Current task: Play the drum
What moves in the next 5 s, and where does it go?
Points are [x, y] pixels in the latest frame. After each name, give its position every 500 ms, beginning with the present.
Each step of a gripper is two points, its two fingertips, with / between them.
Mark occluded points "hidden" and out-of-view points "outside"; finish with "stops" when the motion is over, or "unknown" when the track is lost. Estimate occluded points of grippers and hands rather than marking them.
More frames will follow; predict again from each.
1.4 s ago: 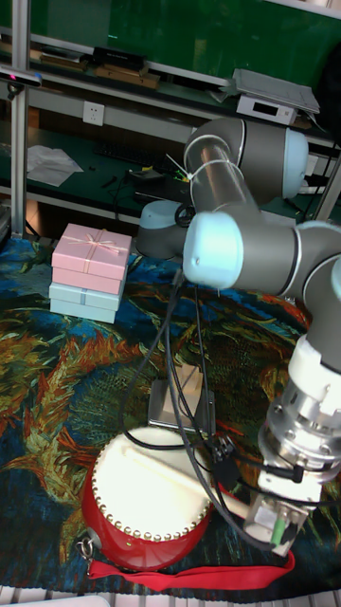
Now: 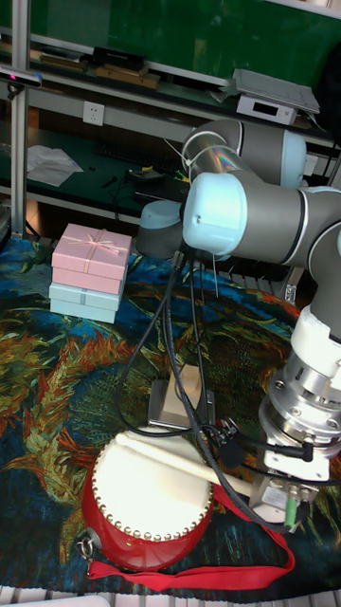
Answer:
wooden drumstick: [201, 470] [194, 471] [187, 472] [185, 474] [184, 478] [183, 481] stops
robot gripper: [266, 504]/[270, 490] [259, 501]/[263, 488] [252, 499]/[256, 486] [249, 501]/[252, 488] [246, 504]/[249, 491] [243, 507]/[246, 494] [242, 510]/[246, 494] [240, 511]/[245, 492] [239, 513]/[246, 486] [238, 514]/[246, 480] [225, 491]/[243, 471]

